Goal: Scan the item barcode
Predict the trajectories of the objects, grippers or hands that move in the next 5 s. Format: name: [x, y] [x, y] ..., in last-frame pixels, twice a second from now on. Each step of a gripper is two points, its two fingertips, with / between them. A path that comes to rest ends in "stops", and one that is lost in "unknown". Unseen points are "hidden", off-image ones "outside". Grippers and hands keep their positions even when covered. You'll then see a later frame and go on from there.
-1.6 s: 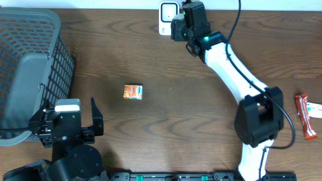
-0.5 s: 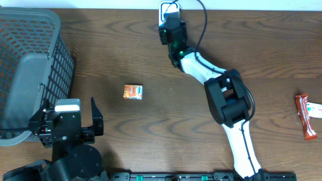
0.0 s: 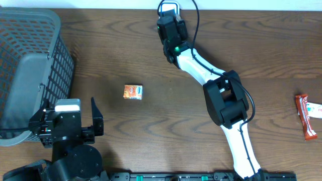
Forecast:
white jar with green lid: hidden hidden [246, 62] [289, 72] [300, 83] [305, 86] stops
robot's right gripper: [168, 26]/[181, 23] [189, 44]/[205, 43] [240, 59]/[255, 65] [294, 66]/[305, 77] [293, 76]/[308, 93] [319, 58]/outside [211, 33]/[234, 44] [136, 70]/[160, 76] [123, 88]/[146, 89] [125, 90]/[147, 88] [122, 89]/[144, 88]

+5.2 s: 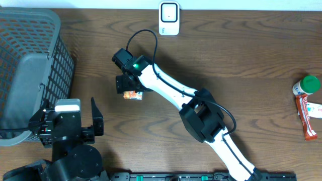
small orange packet: [133, 92] [135, 93] [148, 93] [164, 92] [176, 92] [173, 86] [170, 59] [169, 34] [169, 21] [169, 7] hidden
robot's right gripper: [122, 89]/[144, 88] [128, 92]/[143, 93] [149, 99]/[161, 100] [169, 98]/[180, 100] [169, 92]/[181, 95] [168, 90]/[180, 92] [160, 57]/[171, 58] [166, 10]/[179, 11] outside [166, 3]/[179, 3] [173, 17]/[187, 15]

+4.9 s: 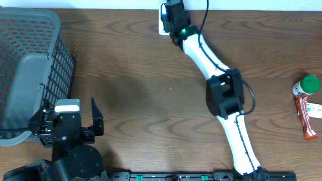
small orange packet: hidden hidden [286, 57] [292, 73] [290, 75] stops
robot's left gripper: [50, 100]/[92, 100] [50, 100]/[92, 100] [50, 100]/[92, 100] [50, 100]/[92, 100] [50, 100]/[92, 100] [51, 99]/[93, 98] [39, 46]/[96, 39] [91, 14]/[123, 30] [51, 20]/[89, 31] [22, 39]/[74, 48] outside/[63, 81]
robot's right gripper: [170, 16]/[184, 14] [244, 20]/[261, 21] [292, 52]/[304, 57] [283, 66]/[304, 77] outside outside outside outside outside [316, 65]/outside [294, 86]/outside

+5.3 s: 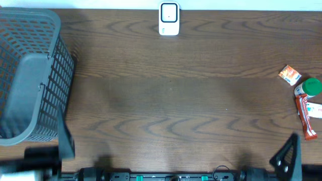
robot's left gripper: outside/[59, 109] outside/[66, 136] [9, 134]/[75, 130] [10, 134]/[75, 129] [9, 134]/[75, 129] [9, 136]/[75, 131] [9, 136]/[75, 131] [25, 122]/[81, 122] [65, 98]/[101, 104] [72, 99]/[103, 101] [78, 104]/[106, 103]
robot's right gripper: [298, 132]/outside [269, 100]/[301, 101] [254, 94]/[278, 98] [247, 99]/[266, 106] [247, 99]/[266, 106] [247, 99]/[266, 106] [246, 100]/[273, 105] stops

